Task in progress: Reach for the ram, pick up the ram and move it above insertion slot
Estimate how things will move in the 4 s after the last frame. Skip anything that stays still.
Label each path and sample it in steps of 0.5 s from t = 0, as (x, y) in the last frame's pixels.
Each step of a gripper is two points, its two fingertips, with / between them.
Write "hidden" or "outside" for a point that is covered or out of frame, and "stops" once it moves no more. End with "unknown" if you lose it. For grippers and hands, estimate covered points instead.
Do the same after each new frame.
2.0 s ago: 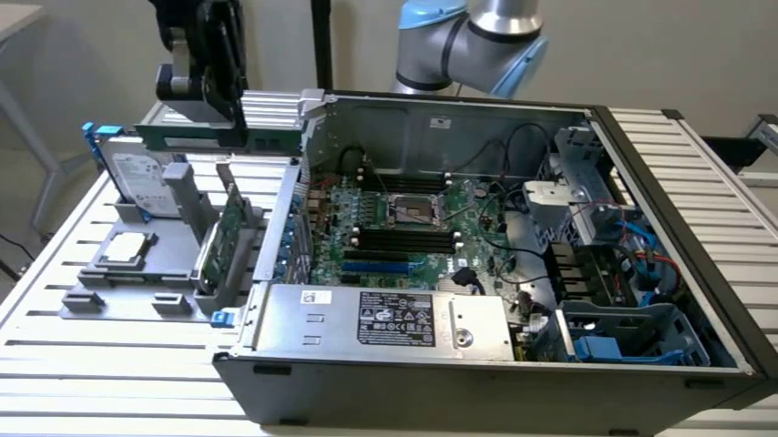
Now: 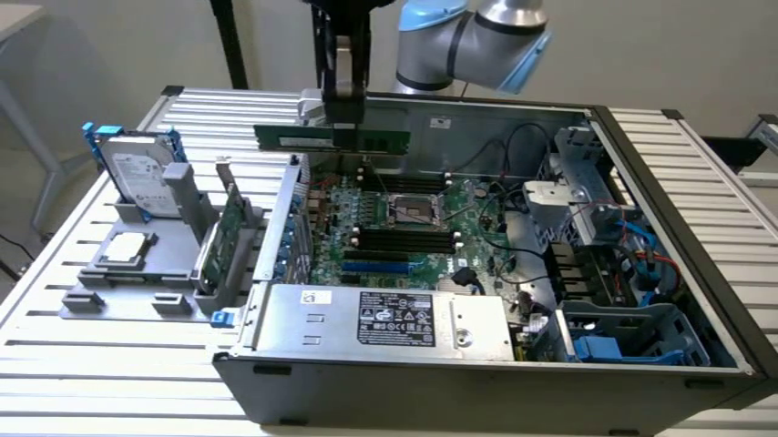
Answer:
green RAM stick: (332, 140) (350, 137) (368, 134) (385, 130) (395, 126) (403, 123) (408, 123) (412, 123) (415, 123)
gripper: (349, 139)/(349, 142) (373, 140)/(374, 142) (389, 136)/(389, 139) (400, 131)/(400, 134) (409, 126)/(409, 129) (416, 122)/(416, 124) (421, 121)/(422, 123) stops

